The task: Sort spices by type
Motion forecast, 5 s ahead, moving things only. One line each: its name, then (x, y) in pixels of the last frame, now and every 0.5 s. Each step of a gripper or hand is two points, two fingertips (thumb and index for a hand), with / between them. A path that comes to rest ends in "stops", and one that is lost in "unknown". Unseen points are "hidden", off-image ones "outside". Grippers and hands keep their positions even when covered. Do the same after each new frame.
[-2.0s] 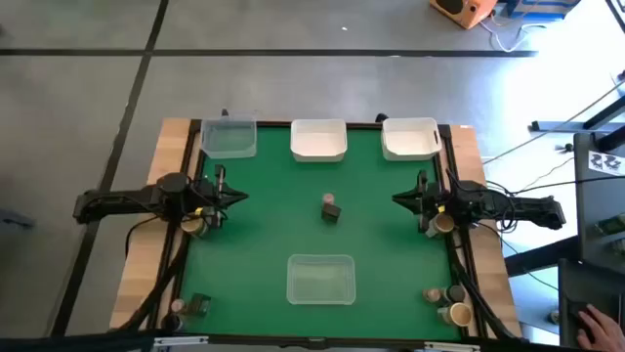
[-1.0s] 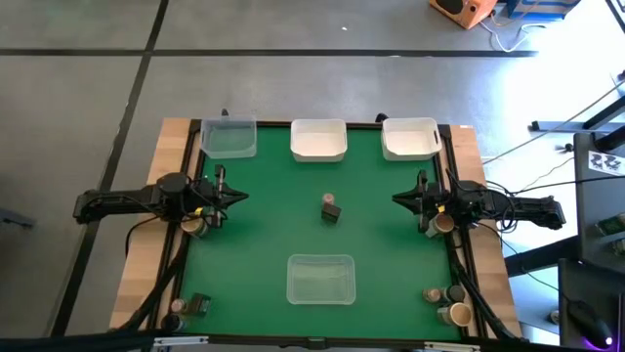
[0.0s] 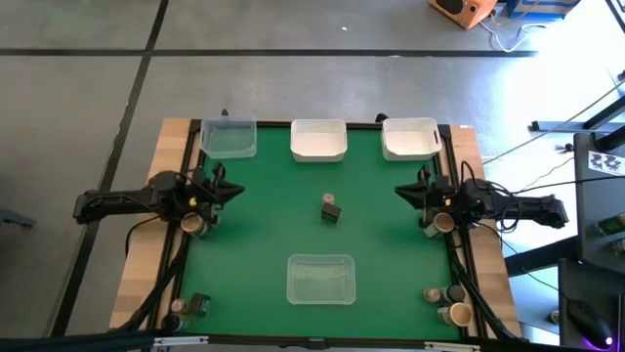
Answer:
dark spice box: (331, 212) (331, 212) (331, 212) (331, 212) (331, 212) (331, 212) (331, 212) (349, 173) (387, 129) (397, 128) (394, 134)
robot's right gripper: (395, 190)/(395, 188) (382, 184)/(383, 182) (357, 191)/(358, 189) (332, 206)/(335, 193) (329, 216)/(332, 200) (330, 217)/(332, 205) (330, 213)/(332, 205) (352, 172)/(357, 164) (387, 127)/(395, 122) (396, 129)/(403, 128) (389, 136)/(397, 134)

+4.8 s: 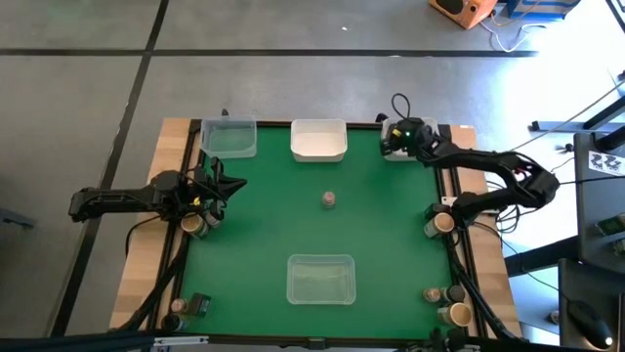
pink-lidded spice jar: (328, 200) (328, 200) (328, 200) (328, 200) (328, 200) (328, 200) (328, 200) (328, 199) (326, 183) (328, 151) (338, 131)
robot's right gripper: (391, 135)/(398, 133) (388, 136)/(398, 133) (384, 128)/(397, 120) (350, 170)/(356, 155) (331, 199)/(334, 183) (324, 204)/(327, 190) (323, 205)/(327, 192) (324, 203)/(327, 192) (321, 187)/(324, 176) (324, 151)/(329, 141) (332, 133)/(338, 125)

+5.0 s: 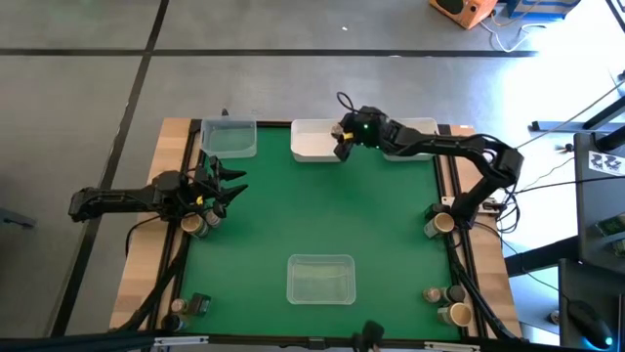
pink-lidded spice jar: (338, 131) (332, 137) (330, 142) (331, 144) (331, 145) (333, 146) stops
robot's left gripper: (247, 174)/(248, 185) (247, 175)/(249, 186) (247, 175)/(249, 186) (248, 175)/(250, 186) (248, 175)/(250, 186) (248, 175)/(250, 186) (248, 175)/(250, 187) (249, 175)/(251, 186) (263, 178)/(264, 190) (264, 195)/(263, 208) (230, 200)/(232, 212)
robot's right gripper: (332, 133)/(338, 125) (326, 138)/(332, 130) (325, 143)/(332, 136) (326, 146)/(332, 139) (326, 146)/(332, 139) (326, 147)/(334, 138) (321, 139)/(329, 128) (321, 174)/(324, 159) (326, 204)/(328, 188) stops

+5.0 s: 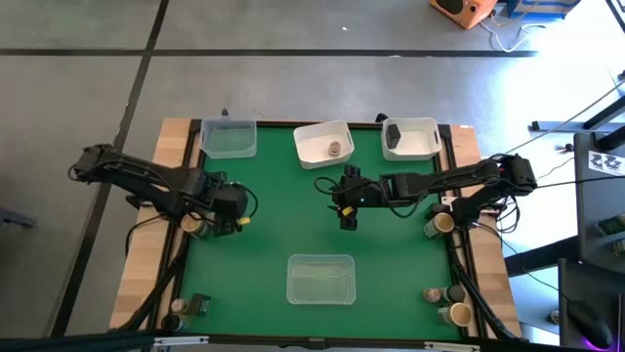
hand on the left: outside outside outside outside outside outside outside outside (269, 350)/(264, 334) (271, 347)/(266, 324) (271, 346)/(268, 321)
robot's left gripper: (230, 200)/(232, 212) (213, 209)/(214, 220) (213, 211)/(214, 222) (212, 212)/(212, 223) (230, 212)/(230, 222) (251, 199)/(252, 208) (281, 173)/(282, 183) (304, 136)/(306, 145) (301, 128)/(303, 137) (301, 133)/(303, 142) (302, 134)/(304, 142)
robot's right gripper: (328, 206)/(329, 190) (328, 206)/(329, 190) (328, 206)/(329, 190) (328, 206)/(330, 190) (328, 206)/(331, 190) (337, 206)/(340, 191) (347, 205)/(351, 190) (347, 204)/(352, 190) (347, 200)/(353, 186) stops

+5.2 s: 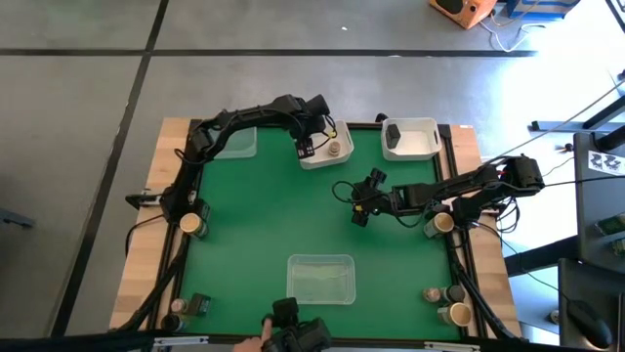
dark spice box: (200, 208) (200, 208) (200, 208) (200, 208) (200, 208) (200, 208) (200, 208) (200, 208) (206, 207) (215, 205) (215, 205)
robot's left gripper: (302, 133)/(304, 142) (301, 130)/(304, 143) (294, 127)/(298, 141) (263, 140)/(270, 156) (229, 162)/(239, 175) (206, 188)/(217, 199) (197, 196)/(208, 207) (196, 203)/(206, 214) (206, 200)/(216, 211) (223, 196)/(233, 207) (227, 191)/(235, 204)

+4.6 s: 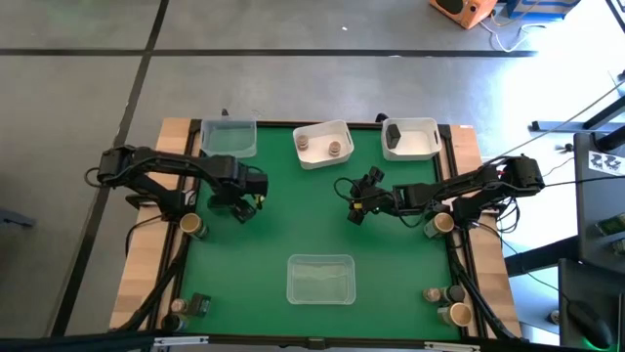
dark spice box: (217, 204) (215, 205) (213, 207) (212, 207) (209, 208) (209, 209) (239, 205) (268, 200) (287, 198) stops
robot's left gripper: (227, 197)/(237, 208) (223, 187)/(230, 200) (212, 187)/(215, 202) (208, 191)/(210, 206) (205, 191)/(207, 206) (210, 200)/(212, 208) (237, 190)/(240, 197) (276, 188)/(278, 195) (294, 191)/(295, 199) (293, 185)/(295, 197) (265, 190)/(269, 202)

